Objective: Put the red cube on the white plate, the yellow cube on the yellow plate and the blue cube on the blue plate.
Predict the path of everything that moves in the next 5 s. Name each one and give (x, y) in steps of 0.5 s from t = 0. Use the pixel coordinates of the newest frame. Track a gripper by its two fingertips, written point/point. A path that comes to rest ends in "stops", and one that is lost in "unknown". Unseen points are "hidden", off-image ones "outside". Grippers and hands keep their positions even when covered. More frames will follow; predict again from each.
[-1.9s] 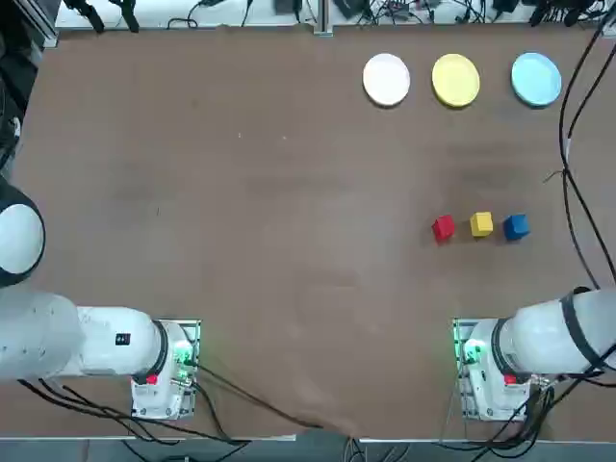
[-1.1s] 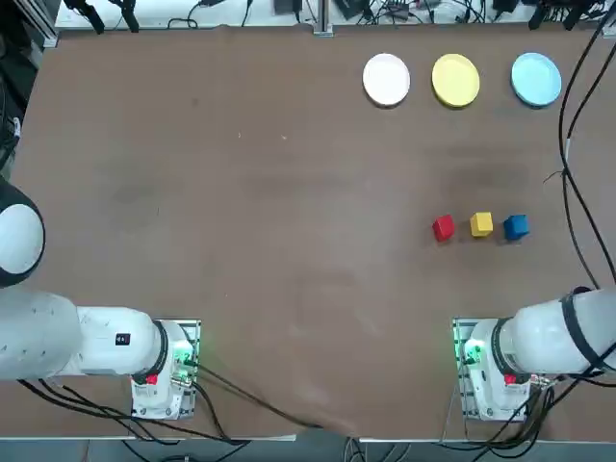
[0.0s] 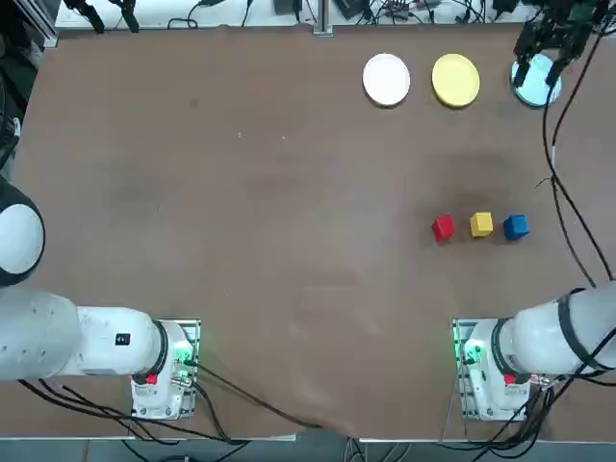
red cube: (444, 228) (444, 228) (444, 228) (444, 228) (444, 228) (444, 228) (444, 228) (444, 228) (450, 180) (441, 124) (420, 87)
right gripper: (517, 86)/(550, 85) (476, 137)/(504, 133) (466, 190)/(491, 184) (452, 204)/(477, 198) (439, 218)/(462, 213) (433, 227)/(455, 222) (434, 232)/(455, 226) (436, 236)/(455, 230) (441, 188)/(461, 182) (432, 131)/(452, 126) (411, 94)/(431, 89)

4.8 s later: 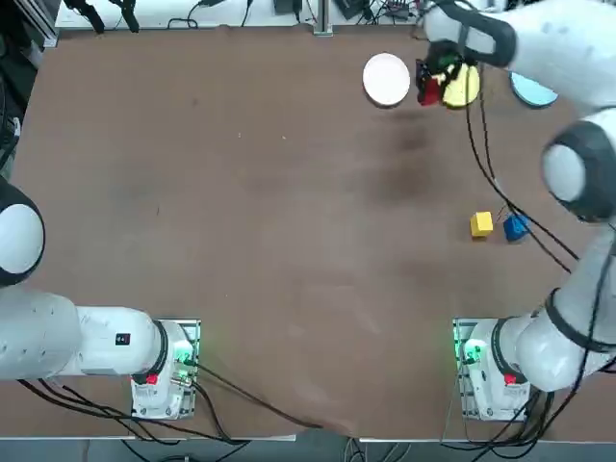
red cube: (429, 92) (410, 81) (395, 74) (391, 80) stops
right gripper: (421, 99)/(441, 93) (401, 89)/(420, 84) (386, 82)/(405, 78) (383, 86)/(402, 82) (381, 85)/(403, 81) (382, 81)/(404, 78) (415, 61)/(439, 58) (463, 73)/(492, 72) (479, 126)/(507, 127) (482, 168)/(509, 170) (478, 189)/(504, 192)

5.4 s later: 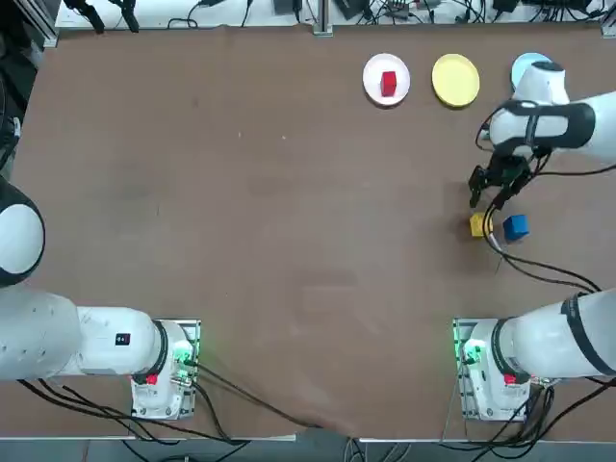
yellow cube: (481, 224) (481, 224) (481, 224) (481, 224) (481, 223) (485, 189) (493, 119) (482, 80) (467, 75) (458, 74) (456, 77)
right gripper: (473, 206)/(498, 209) (470, 219)/(494, 222) (470, 222)/(494, 224) (468, 226)/(493, 228) (469, 227)/(492, 229) (474, 192)/(497, 193) (481, 122)/(504, 121) (470, 84)/(493, 82) (456, 79)/(477, 77) (449, 77)/(469, 74) (448, 77)/(469, 75)

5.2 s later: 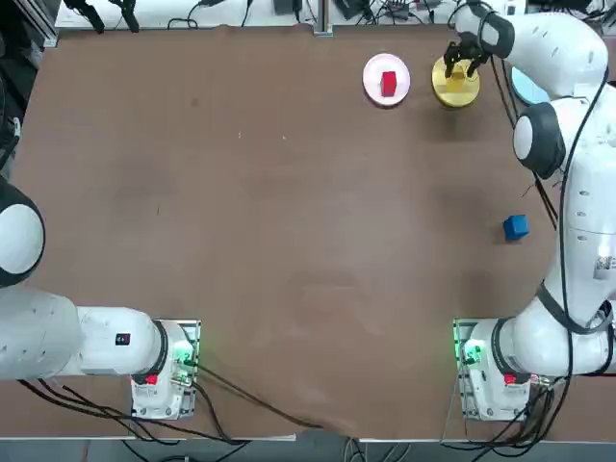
right gripper: (448, 77)/(470, 75) (470, 55)/(496, 56) (496, 67)/(524, 70) (505, 123)/(533, 127) (509, 170)/(536, 175) (514, 200)/(541, 204) (512, 212)/(538, 216) (507, 220)/(532, 224) (504, 225)/(529, 228) (504, 228)/(529, 229) (507, 217)/(531, 219)

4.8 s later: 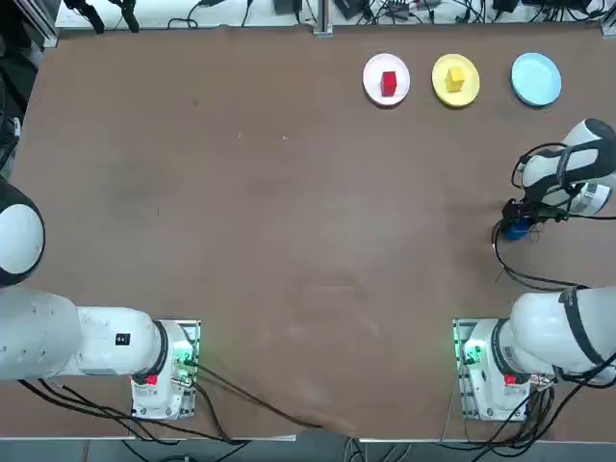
blue cube: (516, 227) (524, 197) (538, 138) (540, 87) (542, 65) (547, 67) (547, 75) (543, 76) stops
right gripper: (504, 228)/(528, 229) (512, 197)/(537, 199) (525, 141)/(550, 142) (527, 91)/(552, 90) (530, 70)/(554, 68) (536, 71)/(558, 69) (536, 75)/(559, 74) (534, 72)/(558, 73) (531, 69)/(556, 71) (538, 63)/(565, 64) (540, 51)/(569, 53)

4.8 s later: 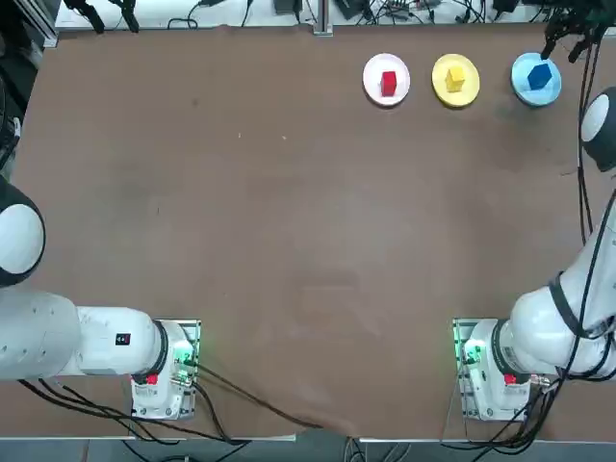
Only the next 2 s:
right gripper: (544, 58)/(572, 61) (536, 45)/(566, 45) (522, 35)/(554, 33) (498, 36)/(531, 36) (496, 46)/(528, 44)

